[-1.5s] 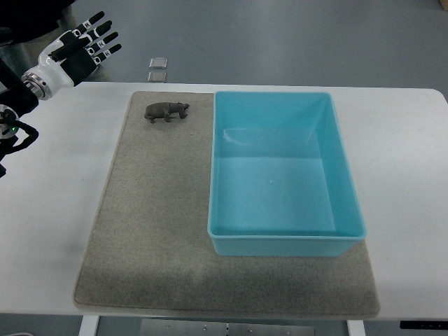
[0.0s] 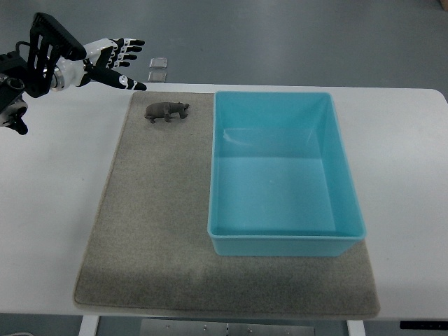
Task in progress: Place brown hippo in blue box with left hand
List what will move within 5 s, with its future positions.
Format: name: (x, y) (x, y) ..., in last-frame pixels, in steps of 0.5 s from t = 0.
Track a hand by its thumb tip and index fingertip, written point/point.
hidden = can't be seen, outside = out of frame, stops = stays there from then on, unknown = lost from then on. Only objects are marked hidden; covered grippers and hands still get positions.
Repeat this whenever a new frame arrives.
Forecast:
brown toy hippo: (167, 111) (167, 111) (167, 111) (167, 111) (167, 111) (167, 111) (167, 112) (168, 112) (167, 109) (165, 101) (171, 87)
left robot hand: (146, 88)/(145, 43) (151, 104)/(158, 59) (155, 120)/(172, 75) (154, 120)/(169, 76) (157, 124)/(172, 85) (159, 123)/(172, 94) (160, 122)/(171, 100) (161, 121)/(170, 105) (161, 118)/(169, 104) (159, 110)/(167, 96) (161, 96)/(173, 80)

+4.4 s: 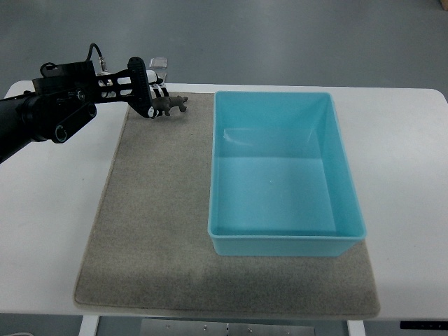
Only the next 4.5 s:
brown toy hippo: (166, 105) (162, 89) (208, 82) (256, 116) (275, 137) (273, 146) (271, 156) (270, 160) stops
left robot hand: (160, 113)/(168, 99) (152, 98)/(164, 82) (195, 91)/(213, 74) (243, 123)/(261, 109) (259, 123)/(274, 103) (250, 99)/(261, 65) (241, 75)/(248, 28) (186, 49)/(201, 7) (120, 37)/(144, 8) (93, 45)/(116, 20)

